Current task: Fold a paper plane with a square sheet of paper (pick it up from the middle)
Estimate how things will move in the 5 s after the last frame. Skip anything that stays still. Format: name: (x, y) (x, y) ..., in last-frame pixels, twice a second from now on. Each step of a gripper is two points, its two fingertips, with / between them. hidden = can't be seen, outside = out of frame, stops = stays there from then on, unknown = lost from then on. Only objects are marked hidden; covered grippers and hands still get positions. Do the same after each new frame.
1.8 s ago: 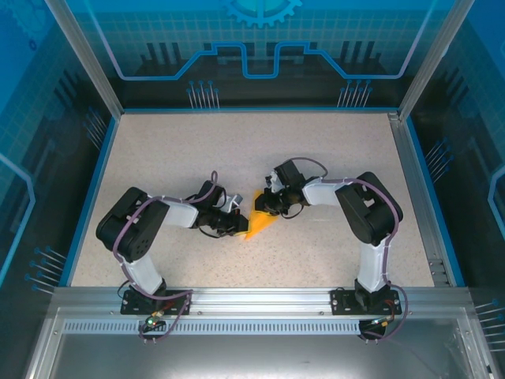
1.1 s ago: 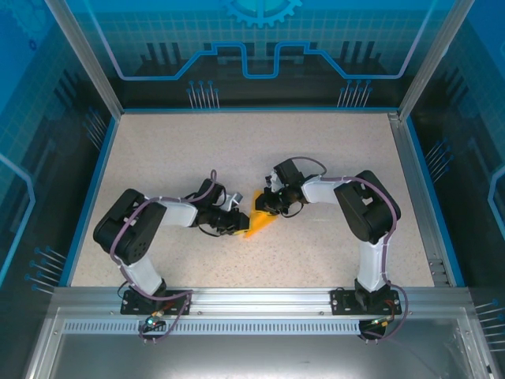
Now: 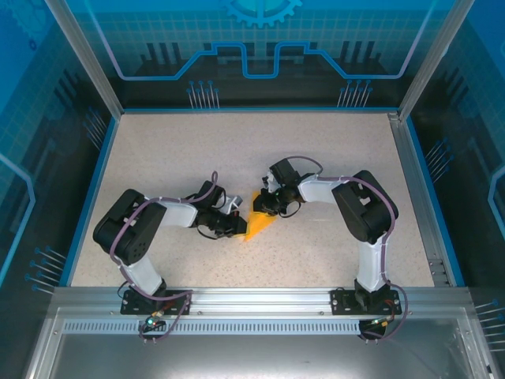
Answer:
robot's left gripper: (247, 234)/(248, 233) (244, 232)/(248, 231) (251, 224)/(254, 222) (252, 231)/(255, 230) (250, 238)/(252, 237) (252, 224)/(256, 222) (254, 228)/(257, 227) (245, 237)/(248, 236) (253, 225)/(257, 224) (257, 229)/(260, 228) (251, 236)/(254, 236)

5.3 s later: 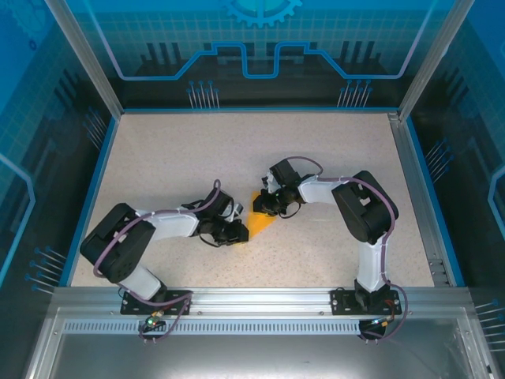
robot's left gripper: (245, 241)/(248, 240) (251, 223)/(254, 222) (256, 221)/(258, 221) (255, 225)/(256, 224) (255, 224)/(256, 224) (255, 224)/(255, 224) (255, 224)/(256, 224) (256, 224)/(256, 224) (251, 225)/(254, 224) (245, 214)/(251, 213) (244, 219)/(250, 217)
robot's right gripper: (254, 212)/(257, 213) (254, 212)/(257, 213) (254, 212)/(256, 213) (255, 211)/(258, 212) (256, 209)/(257, 209) (257, 211)/(259, 211) (264, 199)/(266, 200) (273, 185)/(276, 186) (275, 196)/(281, 199) (266, 212)/(276, 216) (267, 214)/(277, 219)

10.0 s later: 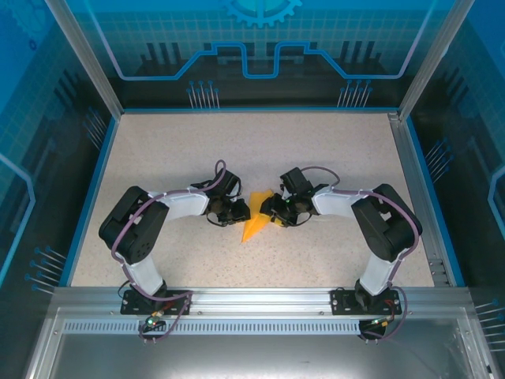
folded orange paper: (258, 212) (257, 211) (256, 210) (257, 207) (261, 203) (277, 199) (284, 204) (278, 208) (272, 214) (265, 219) (265, 219)
robot's left gripper: (245, 220)/(248, 219) (245, 220)/(248, 219) (244, 220)/(248, 218) (245, 220)/(248, 218) (237, 213)/(242, 211) (222, 215)/(228, 212) (205, 215)/(214, 212) (195, 216)/(205, 212) (193, 216)/(205, 211) (224, 218)/(235, 213) (239, 217)/(249, 213)
robot's right gripper: (262, 214)/(271, 220) (254, 207)/(263, 214) (249, 202)/(259, 208) (252, 209)/(258, 212) (255, 209)/(255, 210) (279, 198)/(280, 198) (292, 205)/(293, 205) (274, 216)/(276, 215) (250, 225)/(269, 218) (278, 215)/(282, 216) (272, 215)/(276, 216)

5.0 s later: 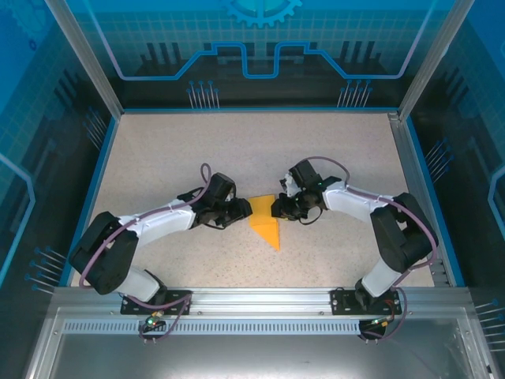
robot's left gripper: (239, 218)/(249, 213) (240, 218)/(251, 213) (240, 217)/(251, 213) (241, 217)/(252, 212) (243, 220)/(253, 215) (245, 222)/(255, 216) (252, 221)/(260, 215) (261, 214)/(262, 213) (262, 211)/(262, 211) stops
robot's right gripper: (272, 215)/(276, 216) (273, 205)/(278, 206) (270, 196)/(275, 198) (272, 209)/(273, 210) (273, 222)/(274, 222) (276, 225)/(277, 225) (277, 225)/(278, 225) (276, 224)/(278, 224) (281, 214)/(288, 215) (266, 235)/(279, 228) (266, 236)/(275, 230)

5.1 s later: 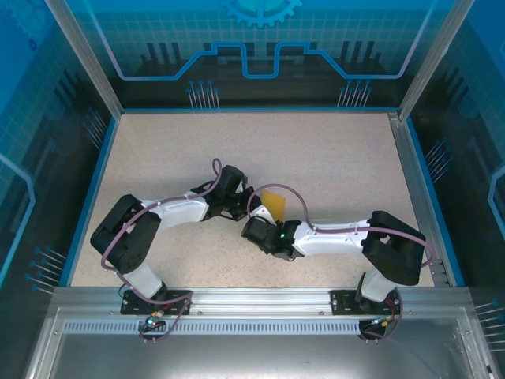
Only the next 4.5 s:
robot's left gripper: (261, 207)/(262, 207) (261, 207)/(262, 207) (261, 207)/(261, 207) (254, 211)/(266, 202) (260, 208)/(268, 203) (263, 208)/(263, 208) (260, 209)/(264, 206) (241, 202)/(254, 193) (246, 203)/(256, 196) (263, 213)/(271, 208)
robot's right gripper: (266, 234)/(275, 229) (270, 235)/(277, 230) (275, 232)/(276, 232) (273, 233)/(274, 233) (272, 233)/(274, 232) (273, 235)/(278, 232) (275, 234)/(275, 234) (274, 236)/(274, 236) (273, 233)/(273, 233) (278, 231)/(278, 231)

